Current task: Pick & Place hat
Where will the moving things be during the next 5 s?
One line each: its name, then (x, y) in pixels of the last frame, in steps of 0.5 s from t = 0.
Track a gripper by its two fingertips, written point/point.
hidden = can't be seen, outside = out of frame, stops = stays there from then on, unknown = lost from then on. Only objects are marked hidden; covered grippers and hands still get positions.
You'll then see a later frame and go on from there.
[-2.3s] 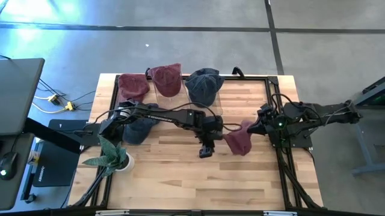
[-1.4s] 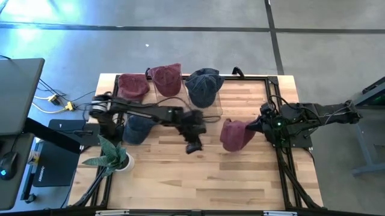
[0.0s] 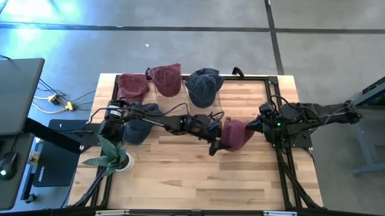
maroon baseball cap: (237, 134) (233, 143) (225, 141) (217, 127) (219, 121) (221, 121) (226, 120) (216, 124) (212, 120) (215, 113) (217, 118)
robot's left gripper: (231, 140)/(232, 148) (237, 150)/(237, 151) (229, 146)/(229, 146) (222, 127)/(222, 127) (223, 122)/(223, 122) (226, 121)/(226, 121) (219, 118)/(219, 118) (199, 120)/(199, 120) (194, 122)/(184, 122) (190, 134)/(179, 134) (209, 135)/(206, 136)
robot's right gripper: (244, 127)/(244, 127) (245, 131)/(245, 131) (255, 141)/(252, 135) (238, 136)/(238, 130) (237, 120)/(237, 113) (234, 118)/(234, 115) (238, 131)/(238, 131) (234, 137)/(234, 137) (231, 120)/(231, 120) (235, 109)/(235, 109) (239, 114)/(239, 114)

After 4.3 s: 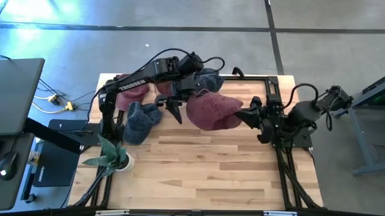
maroon baseball cap: (214, 111) (216, 116) (218, 121) (219, 117) (224, 102) (225, 98) (225, 95) (225, 95) (231, 94) (241, 97) (244, 101)
robot's left gripper: (193, 124)/(181, 124) (207, 140)/(202, 142) (207, 137)/(207, 138) (213, 127)/(213, 127) (219, 109)/(219, 109) (221, 103)/(221, 103) (217, 99)/(217, 99) (210, 95)/(209, 95) (212, 85)/(204, 88) (214, 66)/(212, 68) (223, 82)/(223, 83)
robot's right gripper: (234, 111)/(234, 111) (236, 114)/(236, 113) (239, 118)/(239, 118) (241, 132)/(240, 123) (231, 147)/(229, 139) (227, 132)/(222, 126) (227, 131)/(219, 123) (231, 132)/(230, 131) (242, 128)/(241, 127) (247, 125)/(247, 125) (249, 123)/(249, 122)

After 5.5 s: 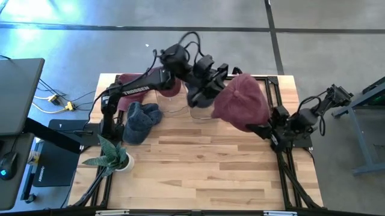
maroon baseball cap: (242, 103) (241, 107) (239, 107) (237, 106) (235, 107) (234, 105) stops
robot's left gripper: (234, 97)/(234, 97) (235, 97)/(235, 97) (237, 114)/(237, 114) (240, 96)/(238, 97) (242, 97)/(240, 99) (228, 85)/(223, 88) (213, 71)/(211, 73) (201, 100)/(196, 103) (211, 111)/(202, 117) (212, 99)/(206, 104) (200, 99)/(195, 103)
robot's right gripper: (247, 125)/(246, 125) (245, 127)/(245, 127) (242, 128)/(242, 127) (238, 129)/(238, 129) (238, 130)/(237, 129) (237, 128)/(237, 127) stops

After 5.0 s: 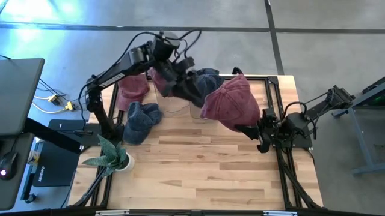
maroon baseball cap: (232, 103) (232, 104) (232, 104) (232, 104) (235, 104) (237, 103) (237, 102) (227, 107) (210, 120) (213, 128) (212, 135)
robot's left gripper: (200, 99)/(195, 103) (203, 108)/(196, 112) (203, 117)/(194, 120) (197, 97)/(194, 103) (216, 103)/(210, 111) (228, 103)/(223, 109) (225, 106)/(224, 108) (220, 106)/(220, 106) (214, 113)/(214, 113) (217, 124)/(217, 124) (217, 128)/(217, 128)
robot's right gripper: (235, 126)/(235, 125) (235, 127)/(235, 126) (235, 127)/(235, 126) (235, 127)/(235, 126) (235, 126)/(235, 126) (235, 123)/(234, 123) (235, 123)/(234, 122) (236, 127)/(235, 121) (252, 121)/(250, 111) (237, 116)/(234, 102) (235, 131)/(224, 122)

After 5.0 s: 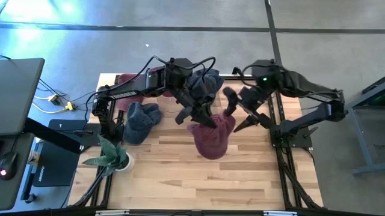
maroon baseball cap: (212, 135) (208, 141) (205, 147) (207, 149) (208, 151) (207, 156) (206, 161) (214, 156) (232, 149) (227, 152) (222, 154)
robot's left gripper: (217, 128)/(217, 128) (214, 136)/(214, 136) (210, 139)/(210, 140) (201, 147)/(201, 147) (205, 147)/(205, 147) (205, 153)/(205, 153) (206, 149)/(206, 149) (206, 150)/(206, 150) (216, 147)/(210, 153) (219, 153)/(216, 155) (218, 146)/(218, 146)
robot's right gripper: (235, 131)/(224, 122) (249, 138)/(235, 132) (231, 143)/(222, 132) (227, 138)/(221, 127) (233, 133)/(226, 121) (228, 141)/(218, 132) (229, 150)/(219, 141) (226, 148)/(225, 147) (243, 135)/(243, 135) (253, 135)/(253, 135) (248, 147)/(245, 145)

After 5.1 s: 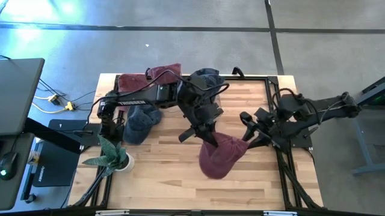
maroon baseball cap: (221, 155) (220, 153) (220, 153) (221, 153) (222, 154) (227, 154) (233, 155) (237, 156) (230, 157) (221, 158) (215, 158)
robot's left gripper: (218, 146)/(218, 146) (216, 146)/(216, 146) (212, 151)/(212, 151) (217, 147)/(217, 147) (226, 143)/(223, 146) (220, 148)/(214, 152) (222, 148)/(217, 153) (224, 157)/(219, 161) (218, 159)/(217, 159) (217, 158)/(216, 158) (216, 151)/(216, 151)
robot's right gripper: (246, 148)/(241, 144) (250, 159)/(235, 153) (260, 160)/(245, 157) (257, 159)/(256, 158) (248, 152)/(247, 152) (250, 152)/(250, 152) (257, 148)/(257, 148) (256, 147)/(256, 146) (253, 148)/(251, 147) (250, 155)/(238, 148) (246, 151)/(234, 143)

